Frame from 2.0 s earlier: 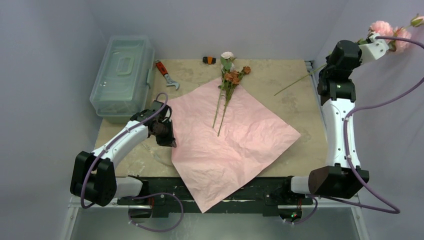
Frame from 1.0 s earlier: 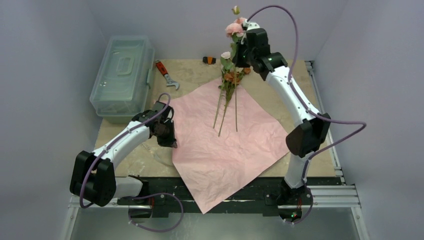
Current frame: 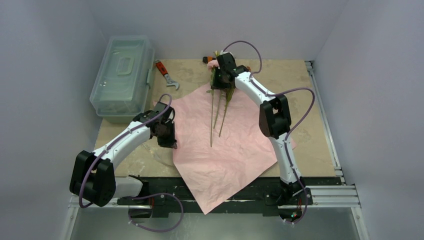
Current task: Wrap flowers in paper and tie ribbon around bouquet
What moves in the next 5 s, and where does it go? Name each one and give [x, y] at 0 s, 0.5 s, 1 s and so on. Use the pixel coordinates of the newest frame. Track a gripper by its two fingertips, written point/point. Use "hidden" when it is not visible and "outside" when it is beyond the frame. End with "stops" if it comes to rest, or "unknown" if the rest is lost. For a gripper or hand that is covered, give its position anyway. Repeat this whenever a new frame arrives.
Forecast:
pink and purple wrapping paper: [225, 139] [225, 139] [225, 139] [225, 139] [225, 139] [225, 139] [226, 140] [227, 138] [228, 135] [232, 132] [234, 132]
robot's left gripper: [176, 147]/[176, 147] [176, 147]/[176, 147] [176, 148]/[176, 148] [176, 148]/[176, 148] [176, 148]/[176, 148] [181, 151]/[181, 151] [186, 152]/[186, 152] [187, 153]/[187, 153] [192, 152]/[192, 152] [197, 147]/[197, 147] [196, 148]/[196, 148]
robot's right gripper: [213, 86]/[213, 86] [216, 84]/[216, 84] [216, 90]/[219, 90] [213, 88]/[220, 89] [216, 89]/[231, 93] [250, 129]/[267, 138] [266, 146]/[278, 161] [267, 151]/[274, 160] [270, 144]/[273, 147] [274, 133]/[276, 135] [260, 133]/[271, 146]

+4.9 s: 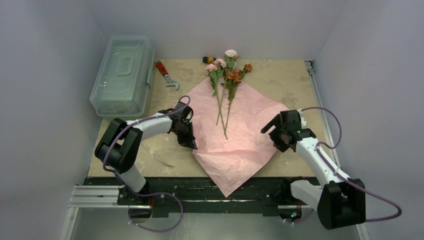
pink and purple wrapping paper: [234, 132] [236, 132] [238, 133] [238, 132] [238, 131] [237, 130] [234, 127] [231, 123] stops
robot's left gripper: [196, 148]/[196, 148] [198, 149]/[198, 149] [201, 151]/[201, 151] [203, 152]/[203, 152] [201, 153]/[201, 153] [184, 149]/[196, 147] [175, 130]/[188, 132] [197, 138]/[207, 147] [204, 136]/[210, 144] [214, 141]/[214, 141] [213, 143]/[213, 143]
robot's right gripper: [262, 132]/[274, 144] [251, 149]/[264, 161] [255, 159]/[268, 170] [256, 162]/[265, 172] [259, 159]/[261, 161] [259, 153]/[259, 153] [258, 148]/[258, 148] [258, 143]/[258, 143] [258, 141]/[258, 141] [252, 131]/[265, 143] [260, 118]/[277, 126]

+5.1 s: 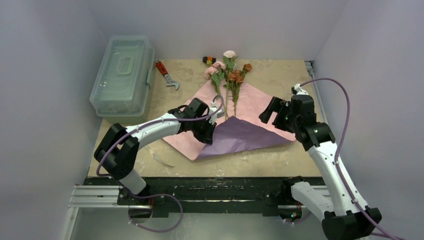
robot's left gripper: [213, 143]/[213, 143] [214, 140]/[214, 140] [214, 139]/[214, 139] [211, 136]/[213, 138] [195, 135]/[206, 138] [169, 144]/[185, 141] [177, 153]/[189, 145] [181, 145]/[181, 145] [176, 150]/[176, 150] [167, 139]/[179, 135] [195, 125]/[203, 126]
robot's right gripper: [261, 116]/[277, 122] [251, 121]/[267, 116] [252, 123]/[261, 117] [252, 124]/[252, 124] [248, 122]/[248, 122] [246, 123]/[246, 123] stops

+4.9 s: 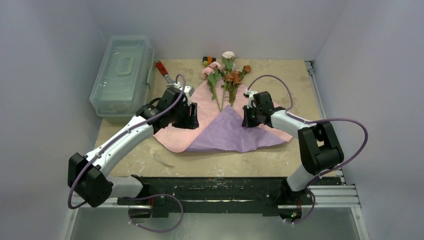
robot's left gripper: [189, 124]/[198, 125] [213, 141]/[217, 143] [212, 147]/[215, 148] [213, 147]/[215, 147] [213, 147]/[215, 147] [212, 147]/[214, 147] [211, 146]/[214, 148] [226, 147]/[229, 148] [225, 153]/[228, 155] [205, 155]/[207, 156] [191, 159]/[193, 159]
robot's right gripper: [243, 125]/[243, 125] [243, 123]/[243, 123] [243, 123]/[245, 123] [245, 121]/[252, 122] [247, 149]/[250, 150] [263, 147]/[265, 148] [272, 147]/[273, 148] stops

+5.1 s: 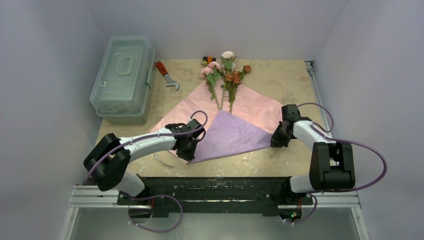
robot's left gripper: [189, 160]/[191, 160] [204, 134]/[206, 135] [245, 130]/[246, 131] [250, 131]/[251, 131] [250, 134]/[251, 135] [248, 137]/[249, 138] [256, 137]/[257, 138] [258, 139]/[259, 140] stops
robot's right gripper: [272, 145]/[273, 146] [274, 131]/[283, 138] [285, 136]/[293, 146] [282, 142]/[287, 148] [282, 139]/[286, 143] [285, 141]/[285, 141] [286, 144]/[286, 144] [282, 137]/[283, 137] [282, 138]/[293, 147] [286, 130]/[295, 138] [289, 128]/[296, 132]

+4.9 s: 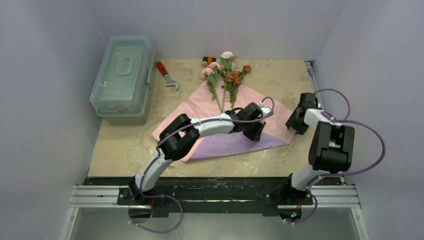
pink and purple wrapping paper: [223, 123] [223, 123] [222, 122] [221, 121] [220, 121] [219, 121] [216, 122] [211, 124] stops
robot's left gripper: [259, 139]/[260, 140] [258, 139]/[259, 139] [258, 139]/[259, 139] [258, 139]/[258, 139] [253, 138]/[254, 139] [228, 126]/[230, 127] [216, 135]/[218, 136] [217, 135]/[218, 136] [216, 129]/[218, 130] [206, 121]/[211, 121] [207, 120]/[216, 120]
robot's right gripper: [289, 128]/[296, 132] [291, 129]/[291, 129] [284, 127]/[284, 127] [285, 117]/[285, 117] [276, 112]/[276, 112] [276, 112]/[276, 112] [271, 112]/[271, 112] [244, 113]/[244, 113] [233, 118]/[234, 118] [223, 119]/[227, 122] [222, 120]/[226, 123]

